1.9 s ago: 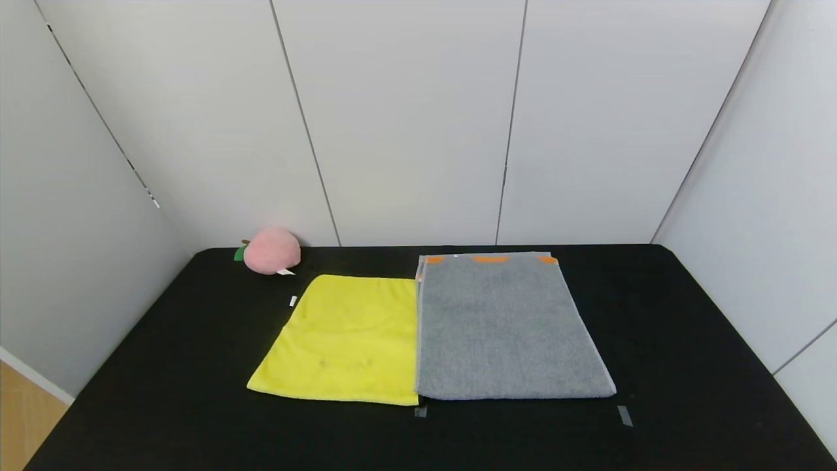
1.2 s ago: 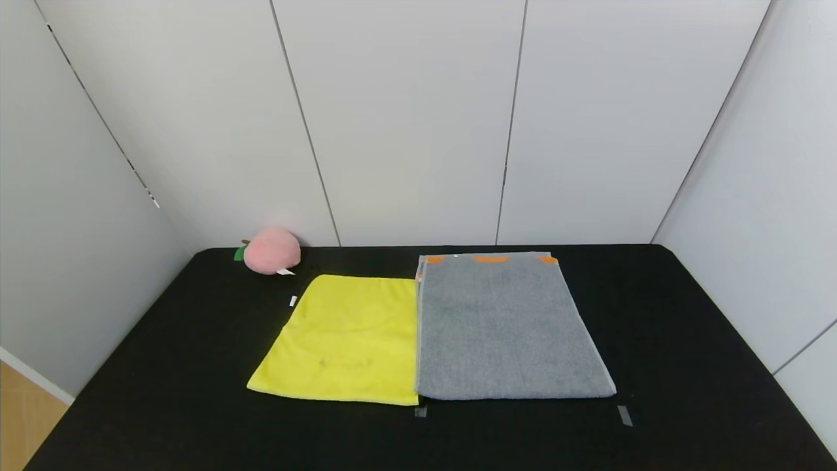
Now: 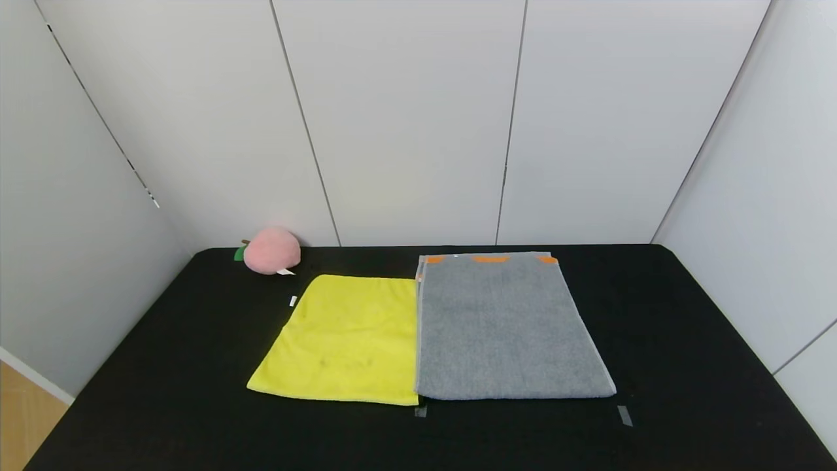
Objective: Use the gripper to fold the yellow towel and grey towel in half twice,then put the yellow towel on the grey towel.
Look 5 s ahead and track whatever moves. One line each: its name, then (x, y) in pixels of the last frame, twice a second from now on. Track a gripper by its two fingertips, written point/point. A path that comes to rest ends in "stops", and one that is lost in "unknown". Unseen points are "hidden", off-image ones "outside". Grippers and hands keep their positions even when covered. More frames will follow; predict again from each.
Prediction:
robot's left gripper: outside outside outside outside outside/(2, 321) (114, 229)/(195, 245) (259, 256)/(324, 266) (326, 302)/(384, 311) (359, 331)/(414, 341) (388, 358)/(441, 369) (395, 373)/(447, 384)
robot's right gripper: outside outside outside outside outside (808, 242)/outside (712, 273)/(784, 284) (662, 294)/(722, 309) (643, 318)/(700, 331) (627, 331)/(683, 343) (625, 335)/(681, 346)

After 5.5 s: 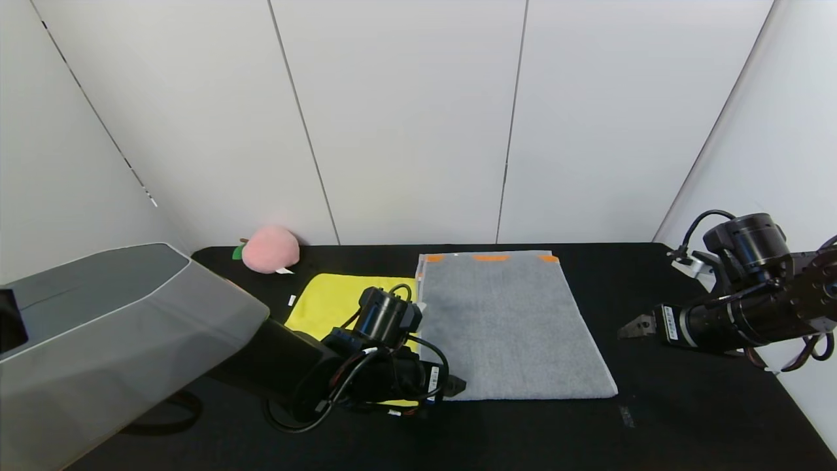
robot's left gripper: (409, 373)/(460, 384) (414, 376)/(465, 388) (427, 376)/(456, 383) (439, 379)/(443, 379) stops
robot's right gripper: (623, 337)/(679, 349) (623, 338)/(678, 350) (622, 340)/(677, 351) (621, 341)/(676, 352) (609, 354)/(664, 364) (586, 371)/(639, 381) (577, 377)/(629, 386) (573, 379)/(625, 388) (567, 379)/(619, 387) (559, 376)/(610, 384) (553, 372)/(603, 380)

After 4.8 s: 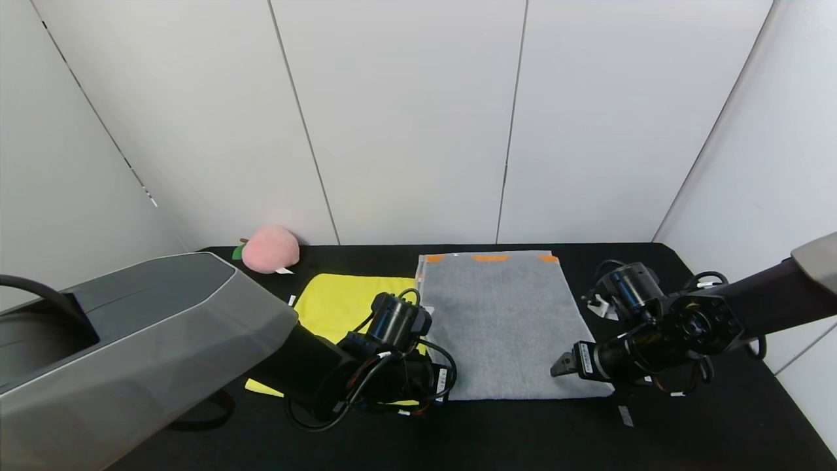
grey towel: (505, 330) (503, 330) (501, 330) (501, 330) (501, 331) (503, 338) (505, 348) (510, 359) (515, 370) (515, 368) (512, 362)
robot's left gripper: (438, 379)/(441, 379) (437, 379)/(441, 380) (437, 379)/(441, 380) (438, 377)/(441, 378) (432, 380)/(436, 381) (423, 388)/(427, 389) (410, 386)/(414, 387) (404, 378)/(408, 380) (388, 378)/(393, 379) (387, 378)/(392, 379) (390, 368)/(395, 370)
robot's right gripper: (555, 374)/(605, 382) (561, 376)/(596, 381) (578, 379)/(582, 380) (579, 380)/(583, 380) (582, 382)/(586, 383) (587, 390)/(591, 390) (600, 401)/(604, 402) (626, 411)/(630, 411) (640, 415)/(644, 415) (645, 417)/(650, 417) (632, 408)/(637, 409)

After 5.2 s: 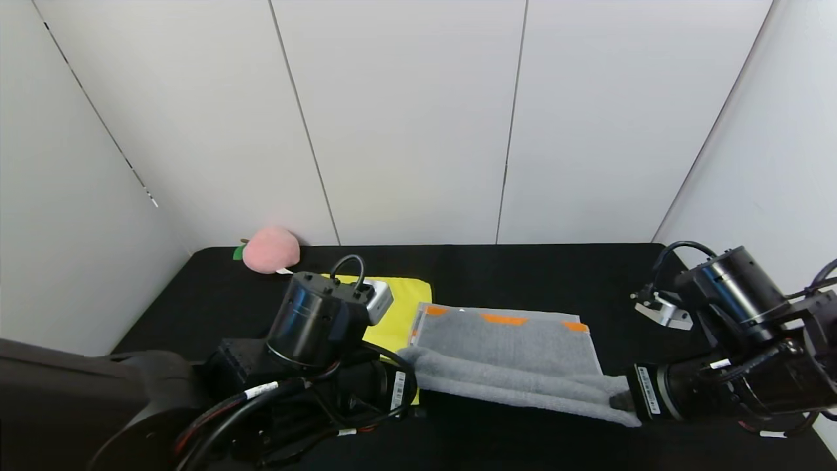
robot's left gripper: (393, 363)/(398, 365) (402, 354)/(406, 355) (408, 339)/(412, 340) (413, 331)/(417, 332) (417, 323)/(420, 323) (405, 316)/(428, 321) (392, 311)/(432, 319) (381, 299)/(430, 307) (367, 288)/(422, 293) (363, 278)/(420, 283) (363, 278)/(420, 283)
robot's right gripper: (624, 404)/(628, 404) (604, 391)/(608, 391) (596, 373)/(600, 373) (589, 361)/(593, 362) (586, 351)/(590, 352) (572, 345)/(600, 350) (565, 337)/(608, 345) (558, 332)/(608, 339) (532, 360)/(585, 367) (522, 378)/(573, 384) (516, 381)/(568, 386)

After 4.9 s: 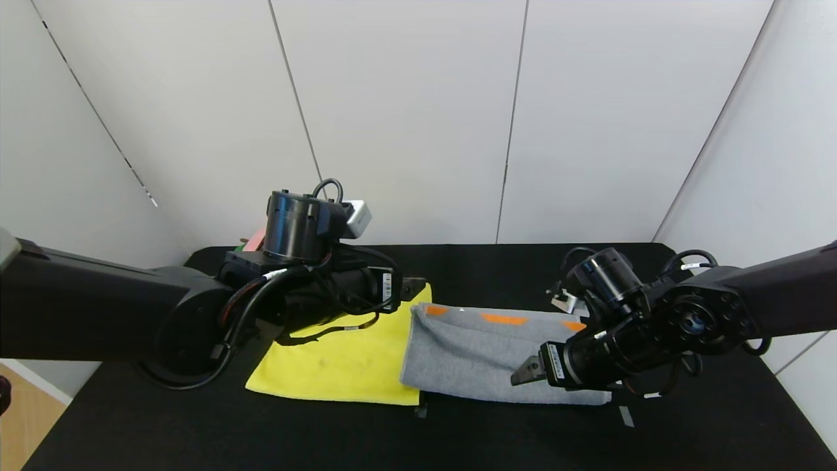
robot's right gripper: (517, 382)/(569, 387) (513, 377)/(563, 382) (511, 371)/(561, 376) (512, 349)/(559, 356) (515, 317)/(560, 326) (518, 305)/(562, 314) (546, 313)/(595, 323) (571, 346)/(622, 358) (568, 355)/(617, 368) (566, 363)/(616, 376) (562, 365)/(611, 377)

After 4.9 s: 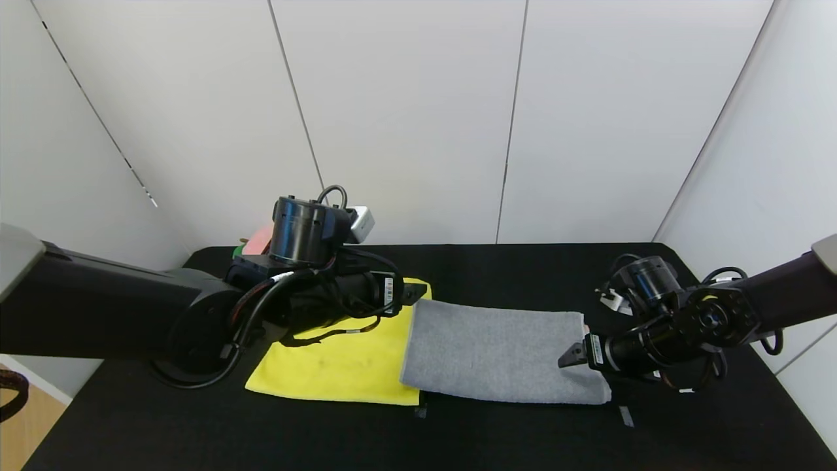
grey towel: (502, 355) (502, 355) (502, 355) (502, 355) (502, 355) (504, 354) (510, 352) (530, 349) (552, 346) (559, 346) (551, 347)
robot's right gripper: (564, 365)/(613, 377) (560, 367)/(609, 378) (554, 369)/(602, 379) (550, 370)/(598, 379) (567, 373)/(585, 376) (573, 375)/(577, 376) (587, 363)/(591, 364) (610, 346)/(614, 347) (640, 340)/(644, 341) (639, 329)/(642, 330) (586, 331)/(590, 332)

